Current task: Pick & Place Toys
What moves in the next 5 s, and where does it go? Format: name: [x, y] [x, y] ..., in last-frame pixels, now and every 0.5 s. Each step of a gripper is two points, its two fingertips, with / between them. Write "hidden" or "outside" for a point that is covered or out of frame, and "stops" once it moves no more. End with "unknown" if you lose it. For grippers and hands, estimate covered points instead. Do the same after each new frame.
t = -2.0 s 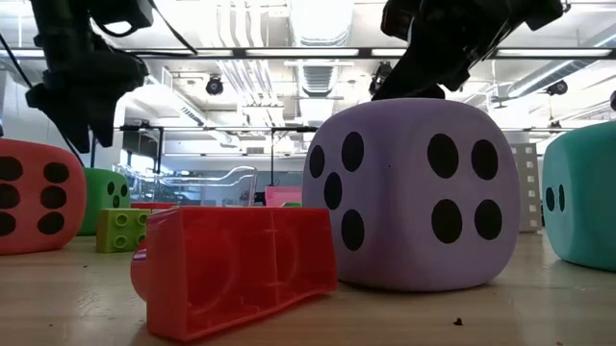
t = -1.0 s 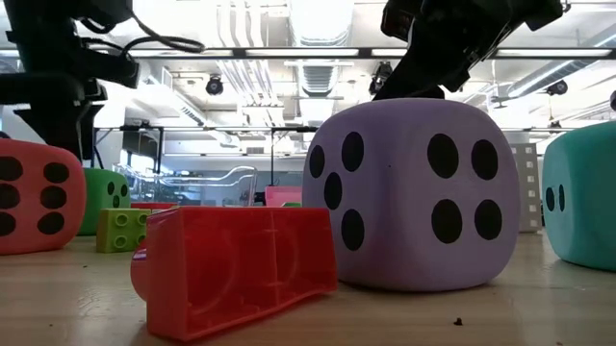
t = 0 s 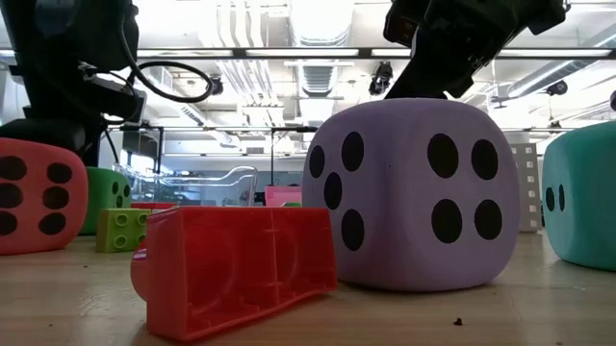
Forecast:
green foam die: [94, 201] [105, 186] [115, 172] [118, 161] [115, 153] [113, 145] [114, 142] [117, 141] [121, 140] [123, 140] [141, 136]
robot's left gripper: [95, 180]/[80, 201] [93, 185]/[86, 196] [105, 166]/[102, 173] [138, 129]/[139, 134] [131, 128]/[135, 133] [117, 124]/[121, 130] [124, 119]/[127, 125] [126, 119]/[129, 126] [126, 120]/[129, 126] [126, 121]/[129, 127] [139, 124]/[140, 130]

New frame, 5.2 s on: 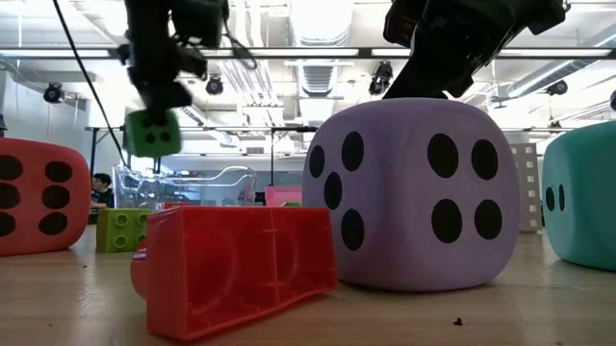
green foam die: [153, 133] [193, 147] [175, 168] [155, 187] [149, 196] [150, 200] stops
robot's left gripper: [159, 116]/[162, 121] [199, 129]/[205, 130] [170, 153]/[175, 155] [160, 173]/[165, 176] [153, 184]/[157, 187] [150, 182]/[163, 191] [154, 168]/[171, 180] [146, 135]/[158, 146] [127, 99]/[138, 94] [33, 41]/outside outside

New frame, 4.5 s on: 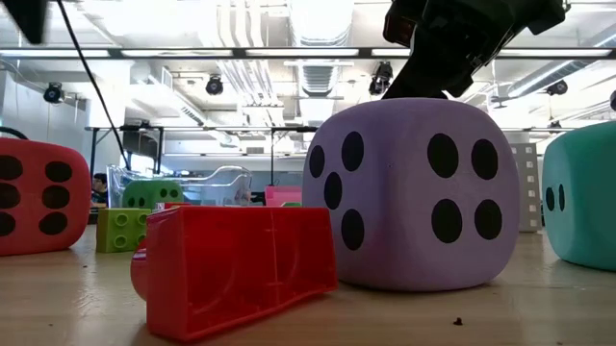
robot's left gripper: [33, 41]/outside outside outside outside outside outside outside outside outside outside outside

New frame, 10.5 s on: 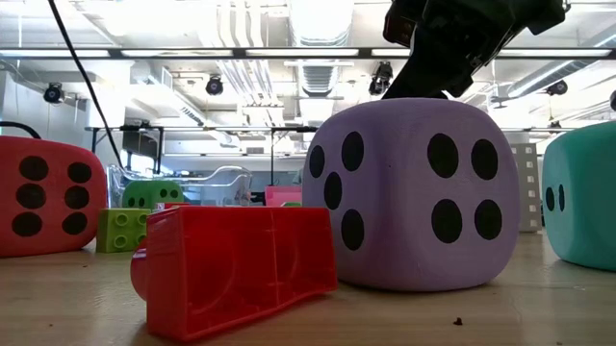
playing card box: hidden hidden hidden hidden hidden [161, 87] [178, 83] [205, 48] [218, 14] [219, 5] [221, 2]
robot's left gripper: outside outside outside outside [85, 55]/outside [170, 86]/[174, 49] [204, 94]/[208, 61] [234, 60]/[229, 2] [247, 33]/outside [249, 17]/outside [248, 18]/outside
robot's right gripper: [379, 113]/[374, 134] [379, 113]/[374, 134] [379, 113]/[374, 134] [379, 113]/[374, 134] [379, 113]/[374, 134] [379, 113]/[374, 134] [348, 80]/[348, 104] [319, 12]/[305, 9] outside outside outside

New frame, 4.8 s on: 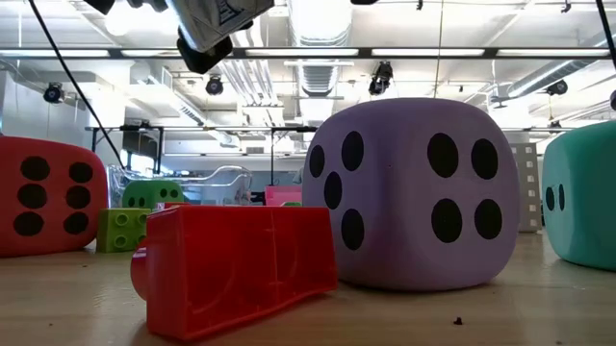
playing card box: [220, 1] [221, 3] [240, 29] [285, 96] [316, 133] hidden hidden hidden hidden hidden hidden
robot's left gripper: [247, 17]/outside [251, 26]/outside [227, 6]/outside [212, 53]/outside [207, 32]/[206, 29] [217, 51]/[216, 49] [199, 29]/[198, 27] [195, 28]/[194, 27] [193, 33]/[192, 31] stops
robot's right gripper: outside outside [265, 14]/[260, 17] [300, 93]/[302, 95] [319, 135]/[323, 136] [330, 160]/[334, 160] [321, 184]/[326, 184] [323, 188]/[328, 189] [319, 189]/[332, 192] [324, 191]/[338, 192] [331, 192]/[336, 193]

